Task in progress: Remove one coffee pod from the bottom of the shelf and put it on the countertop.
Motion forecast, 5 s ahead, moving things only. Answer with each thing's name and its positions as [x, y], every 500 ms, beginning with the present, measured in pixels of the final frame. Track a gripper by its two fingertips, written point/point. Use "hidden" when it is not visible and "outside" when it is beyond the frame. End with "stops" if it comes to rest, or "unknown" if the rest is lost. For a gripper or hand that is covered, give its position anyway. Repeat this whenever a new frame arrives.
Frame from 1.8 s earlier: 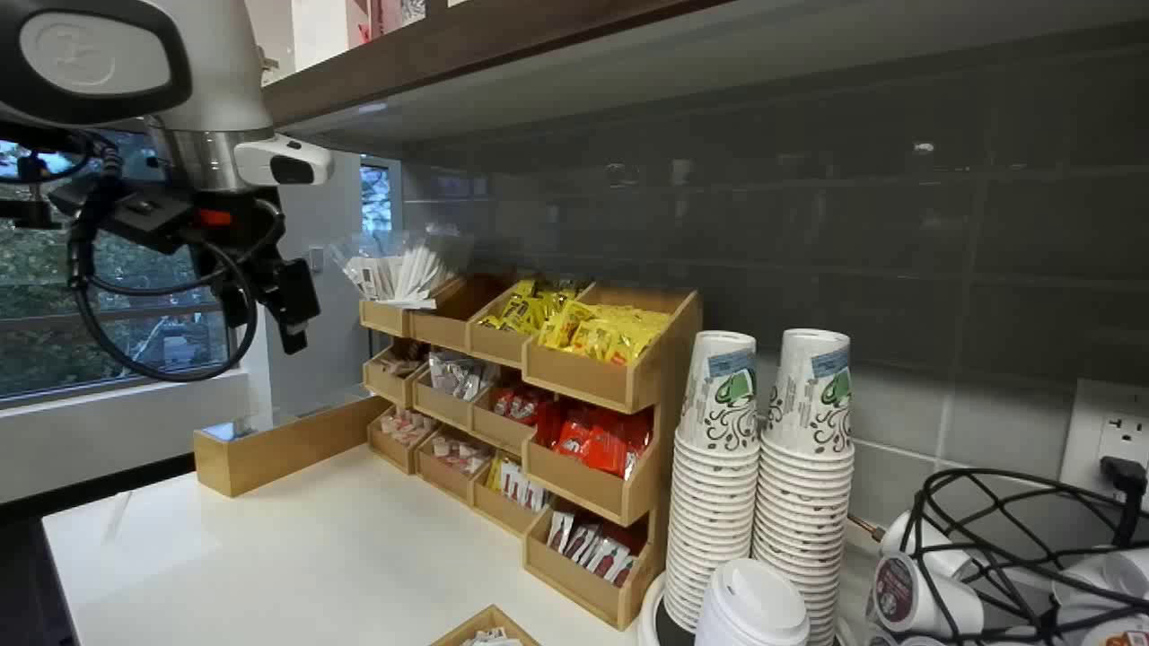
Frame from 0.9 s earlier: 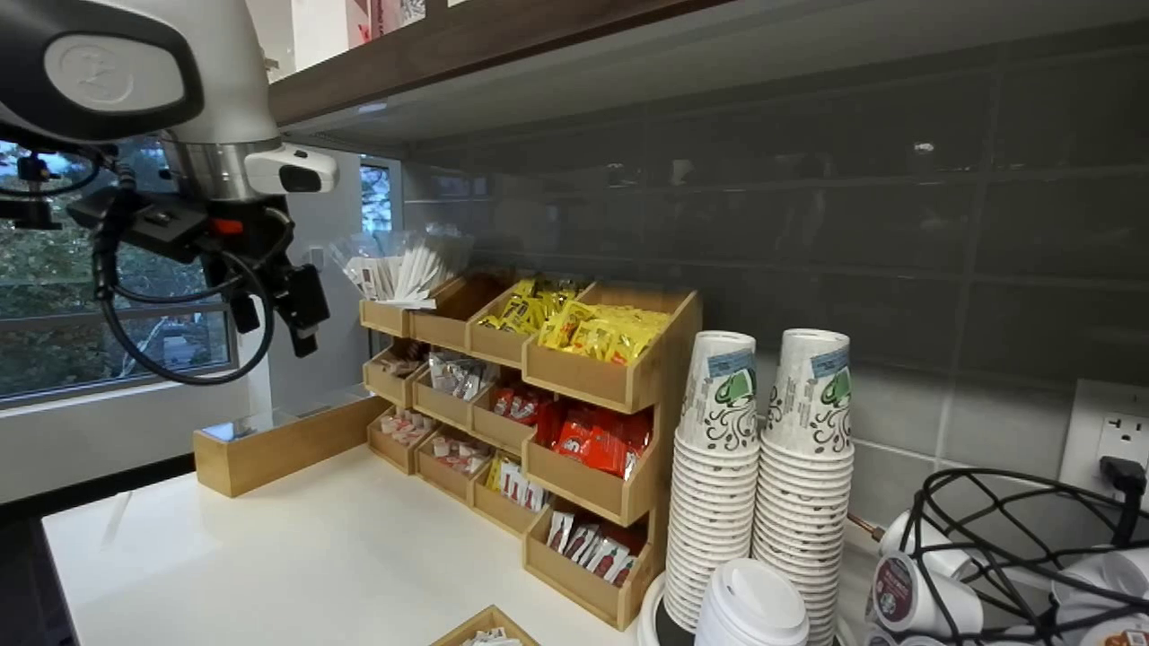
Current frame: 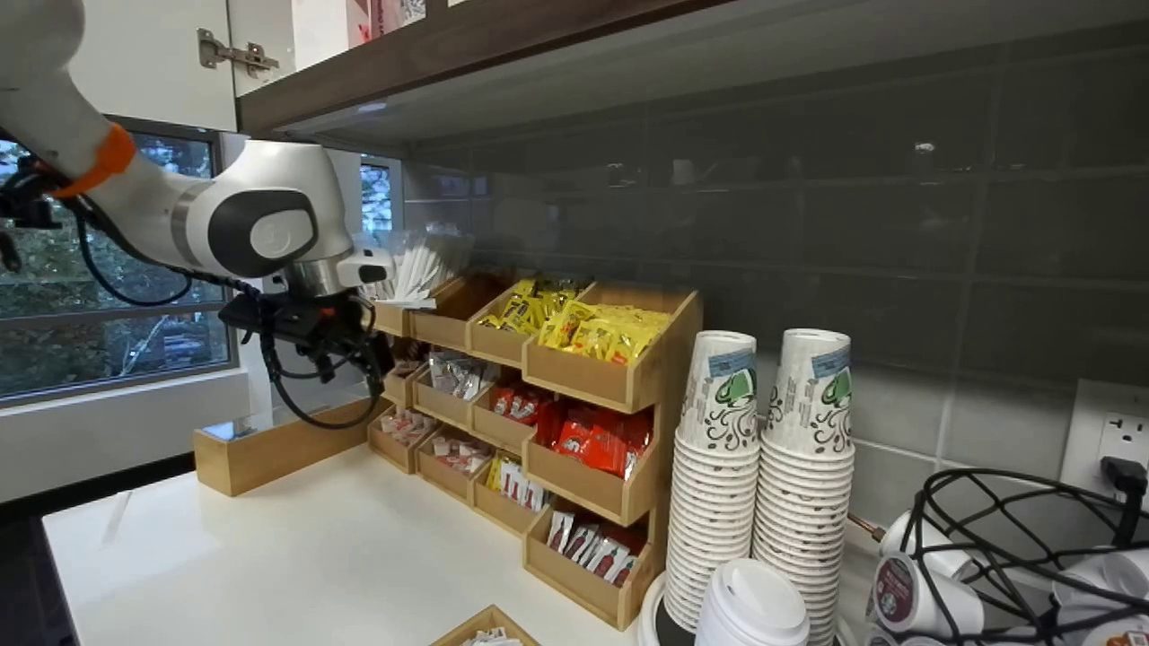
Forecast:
gripper: [378, 395]/[331, 382] [375, 411]/[334, 397] [375, 419]/[335, 406] [388, 426]/[349, 418] [399, 430]/[361, 425] [411, 427]/[375, 426] [419, 428]/[385, 427] [419, 427]/[385, 427] [417, 425]/[387, 418] [413, 437]/[387, 422] [415, 437]/[395, 424]

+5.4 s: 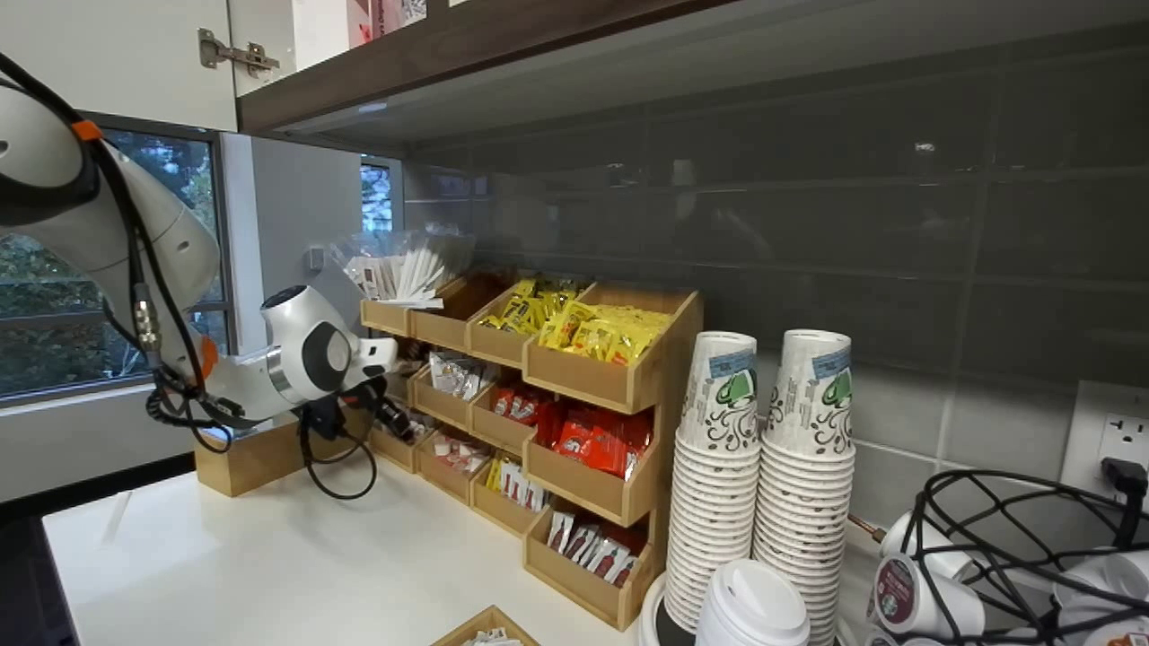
small white coffee pod: [409, 432] [403, 424] [396, 416] [384, 408] [370, 422] [363, 443] [361, 461] [359, 479] hidden hidden hidden
gripper: [408, 437]/[400, 431] [404, 430]/[404, 430] [398, 419]/[397, 419] [387, 411]/[387, 411] [368, 417]/[368, 417] [348, 431]/[347, 430] [351, 456]/[351, 455] [359, 473]/[355, 467] [364, 487]/[350, 462] [364, 491]/[346, 459] [357, 486]/[341, 453]

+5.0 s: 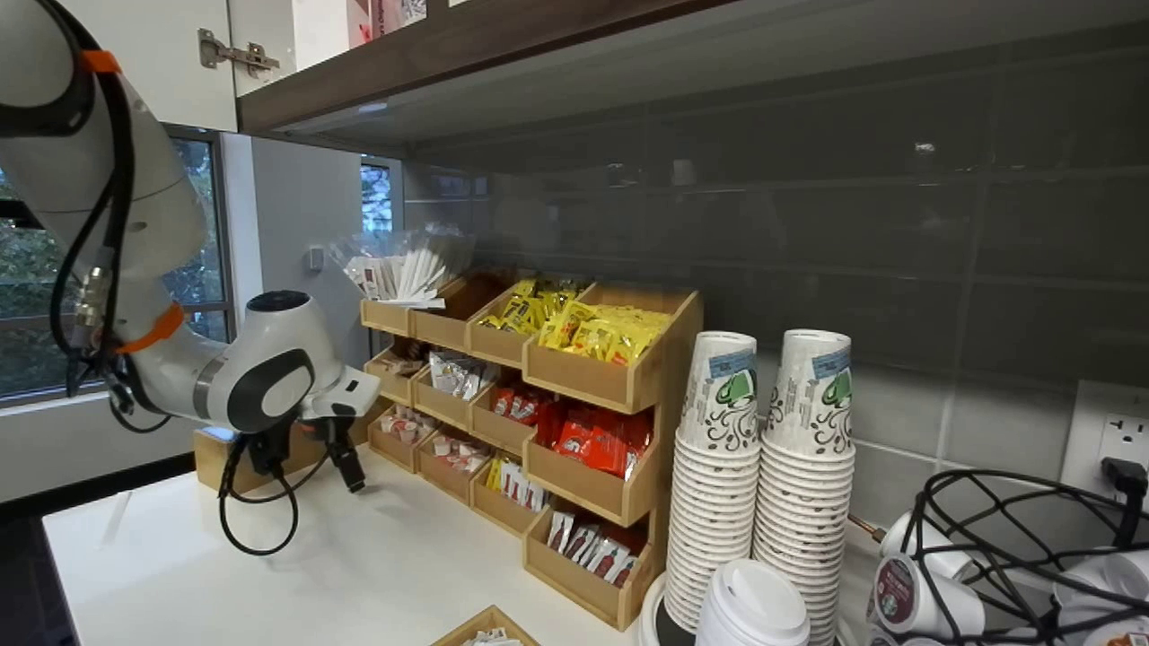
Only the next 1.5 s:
gripper: [357, 486]/[341, 453] [354, 468]/[337, 436] [344, 450]/[325, 419] [336, 438]/[313, 409]

